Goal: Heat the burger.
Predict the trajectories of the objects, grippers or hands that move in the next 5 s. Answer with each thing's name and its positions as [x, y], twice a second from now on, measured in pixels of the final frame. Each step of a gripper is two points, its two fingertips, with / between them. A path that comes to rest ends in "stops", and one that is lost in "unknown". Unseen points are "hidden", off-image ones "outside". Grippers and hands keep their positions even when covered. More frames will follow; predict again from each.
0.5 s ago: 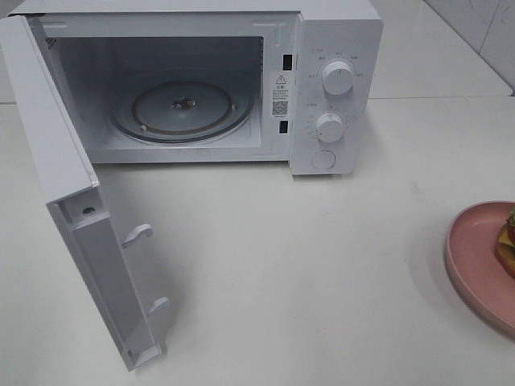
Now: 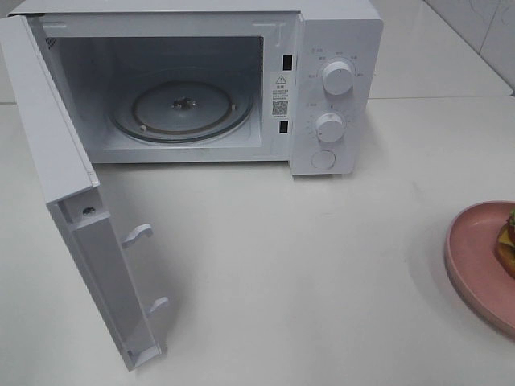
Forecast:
white microwave door: [76, 182] [76, 182] [76, 182] [76, 182] [76, 182] [76, 182] [76, 182] [76, 182] [92, 174] [116, 161] [150, 133]
black robot gripper: outside outside outside outside outside outside outside outside outside [87, 157]/[83, 209] [139, 133]/[151, 175]

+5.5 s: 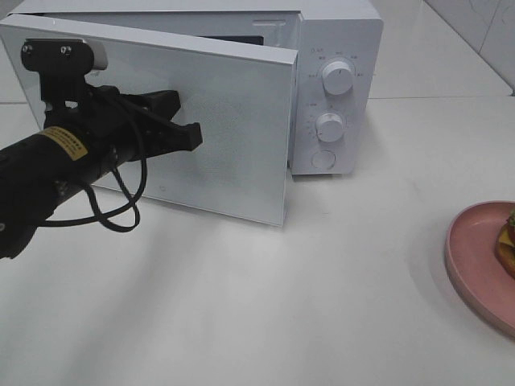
white microwave door: [159, 117] [161, 105] [161, 98] stops
black robot gripper: [178, 100]/[200, 135] [212, 74]/[241, 101] [245, 72]/[276, 103] [264, 113]/[284, 148] [284, 154]/[293, 194] [303, 195]/[301, 239] [229, 179]/[233, 241] [27, 96]/[45, 175] outside outside outside

